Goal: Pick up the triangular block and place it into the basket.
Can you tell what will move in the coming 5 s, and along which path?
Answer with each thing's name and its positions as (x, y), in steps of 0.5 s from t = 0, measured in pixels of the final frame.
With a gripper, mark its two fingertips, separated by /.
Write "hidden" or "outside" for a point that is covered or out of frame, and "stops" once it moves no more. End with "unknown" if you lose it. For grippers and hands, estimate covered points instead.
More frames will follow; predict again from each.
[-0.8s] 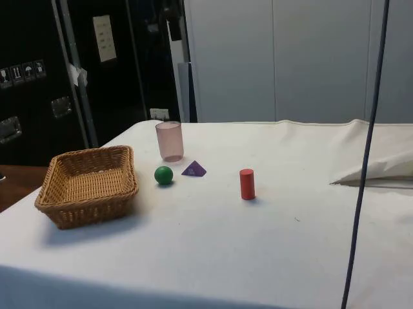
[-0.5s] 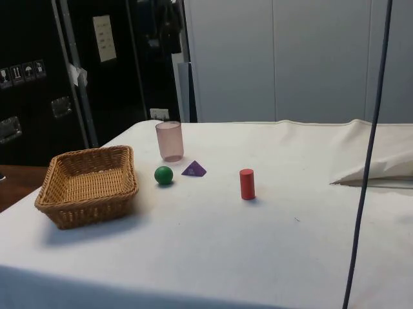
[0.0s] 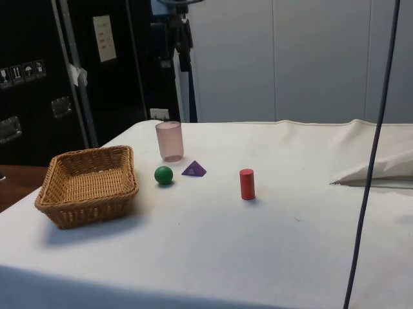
black robot gripper: (168, 77)/(185, 70) (176, 97)/(190, 88) (176, 118)/(190, 105) (178, 134)/(192, 120) (180, 151)/(194, 135) (183, 164)/(197, 147) (183, 167)/(198, 152) (184, 168)/(199, 155) (184, 170)/(199, 157) (185, 171)/(199, 158) (188, 171)/(197, 162)

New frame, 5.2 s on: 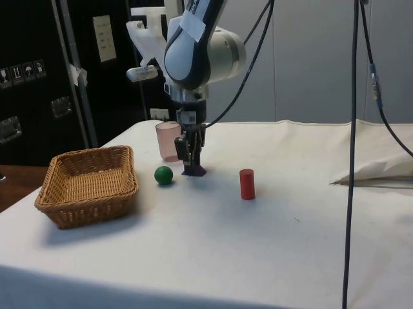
purple triangular block: (194, 170) (188, 161) (177, 146) (156, 143) (133, 146) (113, 158) (103, 175) (94, 190) stops
black robot gripper: (189, 171)/(196, 164) (183, 162)/(190, 156) (173, 147)/(180, 142) (152, 143)/(159, 138) (129, 147)/(137, 142) (108, 159)/(116, 153) (97, 175)/(108, 168) (86, 180)/(106, 168) (83, 163)/(104, 153) (79, 147)/(103, 138) (91, 147)/(111, 137)

